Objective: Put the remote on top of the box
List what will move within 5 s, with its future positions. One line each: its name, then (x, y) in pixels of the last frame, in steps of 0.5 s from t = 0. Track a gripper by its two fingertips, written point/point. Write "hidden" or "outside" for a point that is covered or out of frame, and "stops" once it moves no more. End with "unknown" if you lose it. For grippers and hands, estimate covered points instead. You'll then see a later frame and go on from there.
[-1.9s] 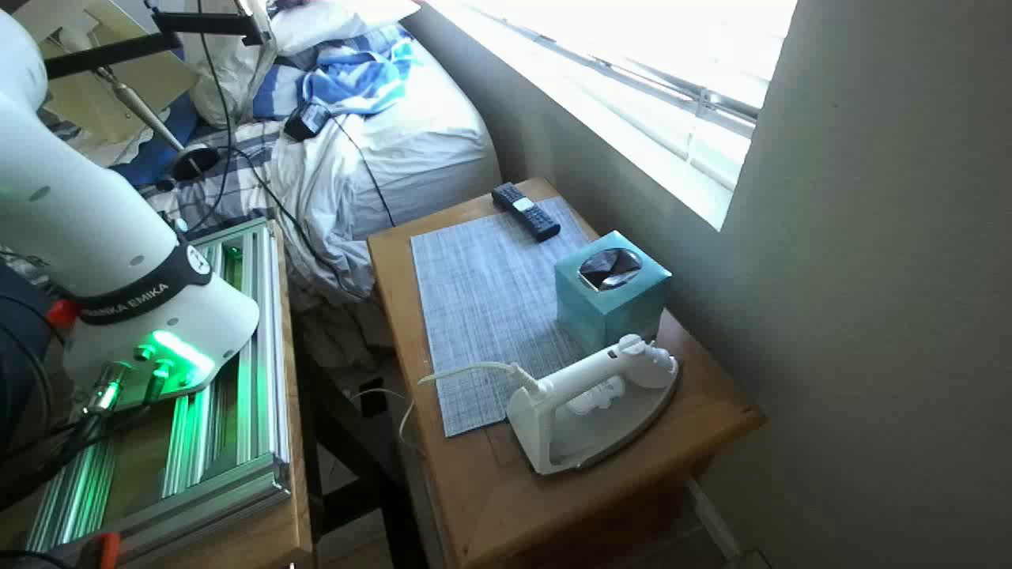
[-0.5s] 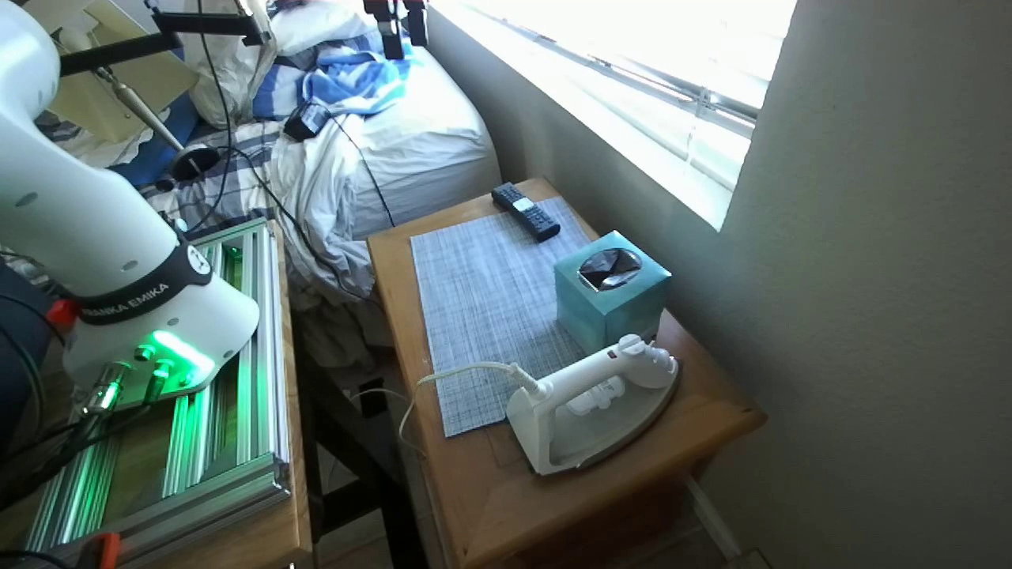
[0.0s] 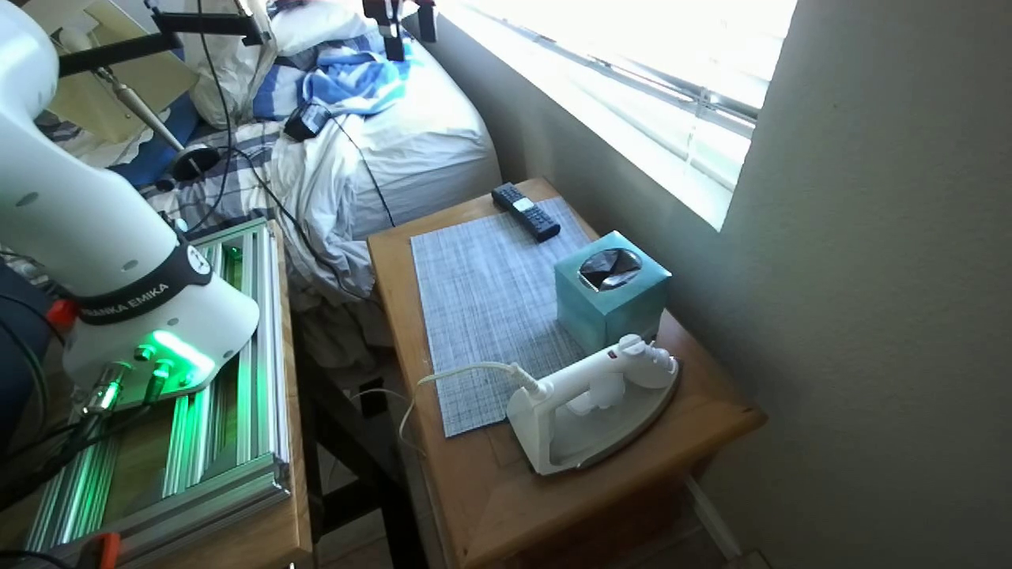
black remote control: (525, 212) (525, 212) (525, 212) (525, 212) (525, 212) (525, 212) (527, 211) (530, 206) (529, 199) (528, 192) (523, 187)
gripper: (399, 58)/(430, 42) (452, 129)/(491, 105) (467, 177)/(509, 162) (477, 177)/(518, 159) (479, 198)/(514, 178) (498, 205)/(530, 184) (512, 213)/(543, 194) (520, 215)/(538, 203) (519, 208)/(537, 196) (529, 194)/(550, 181) (507, 198)/(531, 183)

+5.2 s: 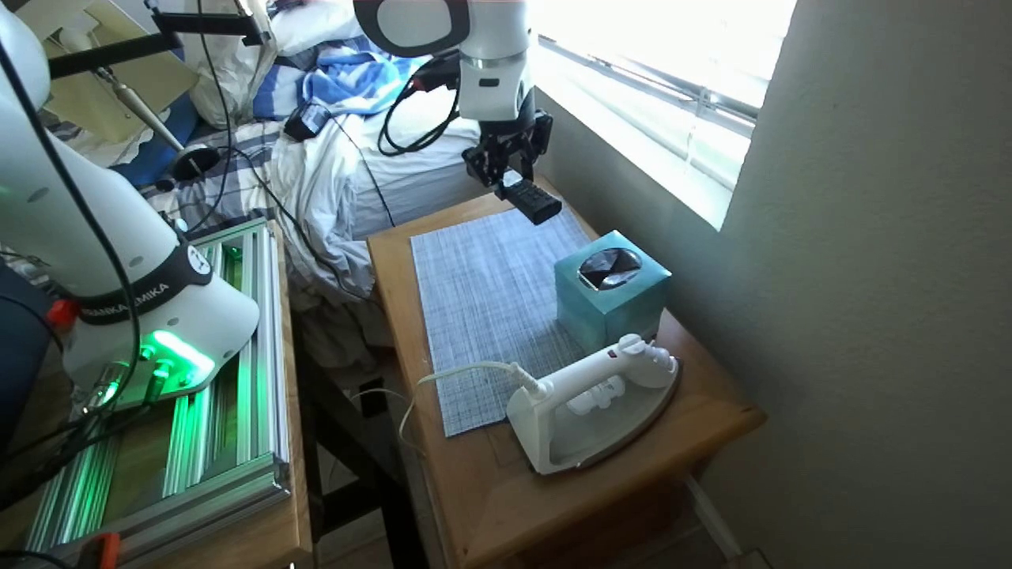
black remote control: (517, 187) (552, 200) (617, 240) (628, 253) (608, 252) (601, 247) (620, 251) (637, 255) stops
gripper: (502, 196)/(526, 181) (538, 210)/(566, 193) (596, 250)/(632, 229) (609, 266)/(646, 244) (582, 267)/(615, 247) (581, 259)/(611, 239) (601, 264)/(629, 245) (618, 267)/(647, 248) (607, 273)/(639, 258) stops

